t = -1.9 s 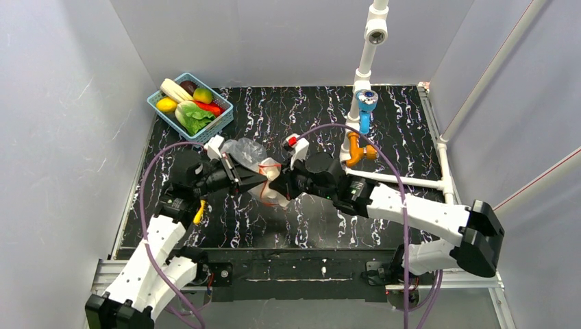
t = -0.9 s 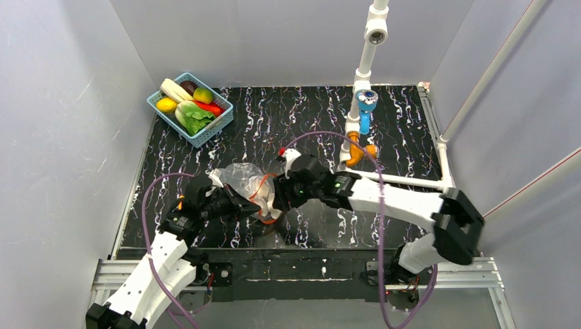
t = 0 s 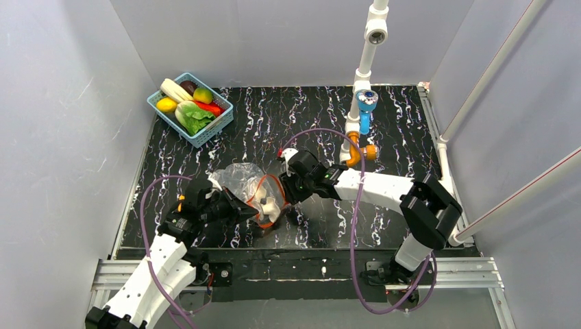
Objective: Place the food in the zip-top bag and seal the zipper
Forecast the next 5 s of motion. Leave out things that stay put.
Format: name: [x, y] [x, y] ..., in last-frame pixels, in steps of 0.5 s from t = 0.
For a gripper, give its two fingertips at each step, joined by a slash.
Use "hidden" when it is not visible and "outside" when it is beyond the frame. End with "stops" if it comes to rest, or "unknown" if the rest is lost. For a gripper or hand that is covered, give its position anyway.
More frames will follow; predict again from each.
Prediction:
clear zip-top bag with red zipper: [251, 190] [248, 189] [259, 191] [272, 194] [278, 197] [283, 197] [283, 191] [272, 198] stops
white mushroom cluster: [266, 203] [264, 203] [269, 202] [274, 201] [283, 201] [281, 202] [285, 195] [275, 202] [267, 199] stops
robot's left gripper: [258, 212]/[258, 212] [256, 211]/[256, 211] [246, 183]/[246, 183] [238, 196]/[238, 196] [238, 195]/[241, 193] [237, 217]/[243, 202] [246, 220]/[250, 202] [250, 209]/[250, 209] stops
robot's right gripper: [286, 199]/[294, 194] [276, 200]/[281, 197] [286, 176]/[286, 176] [306, 195]/[306, 195] [306, 199]/[306, 199] [295, 188]/[295, 188] [279, 186]/[279, 186] [275, 192]/[277, 192] [278, 198]/[295, 180] [261, 187]/[274, 168] [270, 174]/[270, 174]

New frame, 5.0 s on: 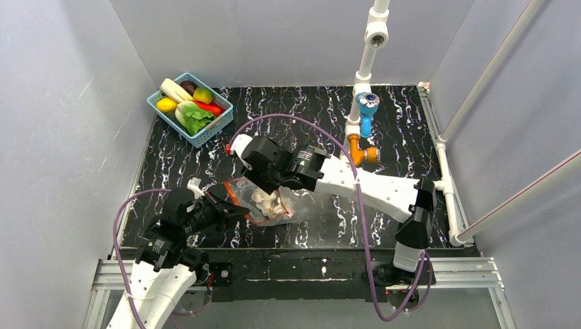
clear zip-top bag with red zipper: [268, 200] [277, 192] [281, 194] [286, 192] [281, 193] [275, 193] [276, 191] stops
white mushroom cluster: [268, 202] [274, 193] [277, 198] [288, 195] [282, 196] [276, 198] stops
robot's left gripper: [249, 211]/[249, 211] [250, 207]/[252, 203] [233, 200]/[246, 188] [197, 185]/[224, 176] [190, 135]/[218, 127] [189, 110]/[213, 105] [179, 113]/[202, 106] [172, 123]/[190, 108] [183, 128]/[198, 112] [185, 124]/[199, 106] [181, 121]/[196, 103]
robot's right gripper: [262, 183]/[269, 174] [283, 168]/[283, 168] [286, 167]/[286, 167] [289, 169]/[289, 169] [283, 170]/[283, 170] stops

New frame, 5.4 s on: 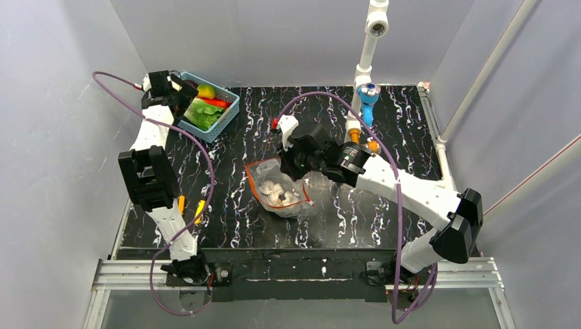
clear zip-top bag with red zipper: [279, 188] [279, 188] [280, 187] [280, 187] [279, 186] [279, 185] [278, 188] [275, 189] [267, 185] [264, 186] [263, 189]
green napa cabbage: [202, 114] [203, 114] [205, 114] [202, 107] [200, 99] [213, 112] [229, 150] [244, 184] [252, 195] [256, 206] [261, 202]
robot's left gripper: [182, 114]/[196, 96] [195, 121]/[206, 102] [199, 125]/[207, 105] [203, 123]/[205, 119] [193, 104]/[195, 101] [192, 95]/[195, 92] [225, 152]/[227, 151] [240, 187]/[240, 183] [247, 197]/[246, 192] [254, 215]/[254, 211] [255, 204]/[255, 199]
robot's right gripper: [282, 168]/[282, 168] [282, 168]/[282, 168] [283, 167]/[283, 167] [284, 165]/[284, 165] [282, 166]/[282, 166] [281, 165]/[281, 165] [284, 158]/[284, 158] [274, 164]/[274, 164] [263, 165]/[263, 165] [260, 161]/[260, 161] [254, 170]/[254, 170]

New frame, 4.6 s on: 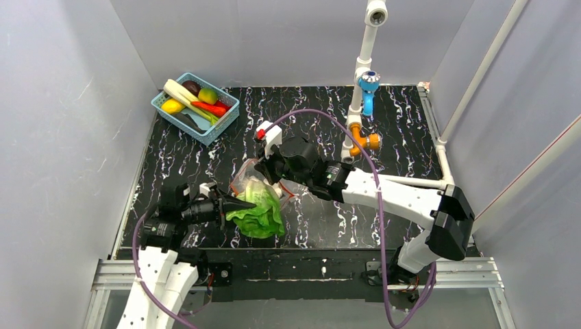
clear zip-top bag with red zipper: [263, 186] [263, 190] [264, 188] [263, 187] [263, 188] [265, 186] [272, 188] [273, 192] [270, 198] [270, 197] [274, 203]
green napa cabbage: [257, 208] [262, 200] [263, 193] [261, 192] [262, 193] [265, 191] [273, 188] [274, 192] [274, 194] [274, 195] [277, 200]
white mushroom cluster: [274, 191] hidden hidden hidden hidden hidden hidden hidden [281, 224] hidden [288, 224]
robot's left gripper: [255, 213]/[255, 209] [254, 205]/[252, 180] [238, 203]/[239, 179] [234, 209]/[238, 200] [246, 207]/[247, 204] [247, 186]/[247, 186] [249, 199]/[249, 199] [249, 201]/[249, 201] [248, 200]/[248, 200] [244, 195]/[244, 195] [245, 190]/[245, 190]
robot's right gripper: [255, 166]/[255, 166] [255, 169]/[255, 169] [258, 166]/[258, 166] [256, 167]/[256, 167] [256, 168]/[256, 168] [268, 157]/[268, 157] [278, 165]/[278, 165] [276, 169]/[276, 169] [276, 170]/[276, 170] [276, 171]/[276, 171] [276, 177]/[276, 177]

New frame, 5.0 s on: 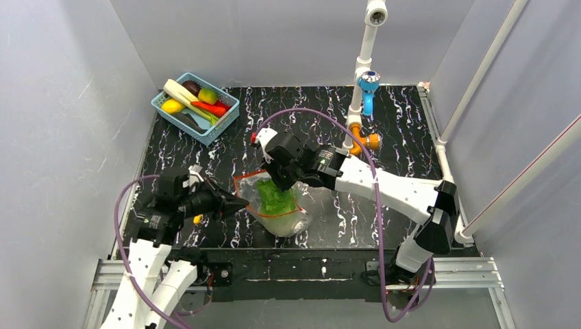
clear zip-top bag with red zipper: [274, 204] [270, 198] [285, 193] [277, 190] stops
green napa cabbage: [277, 200] [273, 197] [282, 190] stops
white mushroom cluster: [289, 224] [282, 222] [306, 196] hidden hidden hidden hidden hidden hidden hidden hidden
robot's left gripper: [248, 203]/[248, 203] [244, 194]/[247, 189] [207, 177]/[225, 165] [194, 143]/[216, 127] [187, 126]/[202, 113] [191, 113]/[200, 106] [202, 114]/[206, 106] [198, 100]/[204, 89] [201, 100]/[205, 89] [203, 100]/[206, 92] [194, 93]/[199, 85]
robot's right gripper: [275, 181]/[275, 181] [276, 172]/[276, 172] [278, 167]/[278, 167] stops

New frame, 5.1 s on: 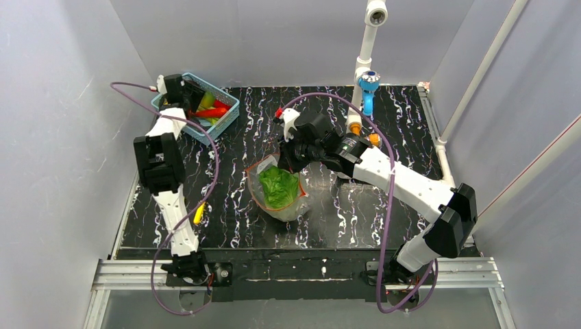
clear zip-top bag with red zipper: [278, 187] [275, 187] [273, 186] [271, 185] [270, 183] [269, 183] [272, 184] [286, 189] [263, 193] [275, 207] [283, 202]
green napa cabbage: [279, 187] [277, 185] [272, 185] [268, 185] [264, 183] [266, 183] [273, 185] [285, 189] [263, 198] [272, 210] [280, 206]
green-yellow mango: [205, 101] [209, 111] [225, 152] [241, 192] [241, 192] [241, 185] [244, 179] [256, 183] [243, 180] [249, 191] [251, 194]
white mushroom cluster: hidden hidden hidden [287, 196] [287, 195] [289, 194] [297, 194] [309, 207] [289, 209] [303, 223] [311, 217]
robot's left gripper: [199, 99]/[203, 91] [201, 114]/[206, 106] [222, 151]/[226, 146] [233, 175]/[237, 171] [239, 192]/[248, 188] [236, 184]/[248, 181] [234, 172]/[247, 169] [241, 176]/[252, 174] [247, 177]/[257, 175] [239, 182]/[248, 179] [252, 190]/[262, 187]
robot's right gripper: [279, 165]/[279, 165] [279, 164]/[279, 164] [272, 161]/[272, 161] [261, 159]/[261, 159] [260, 160]/[260, 160] [260, 159]/[260, 159] [255, 162]/[255, 162] [257, 168]/[257, 168] [256, 171]/[256, 171] [252, 182]/[252, 182] [262, 182]/[262, 182]

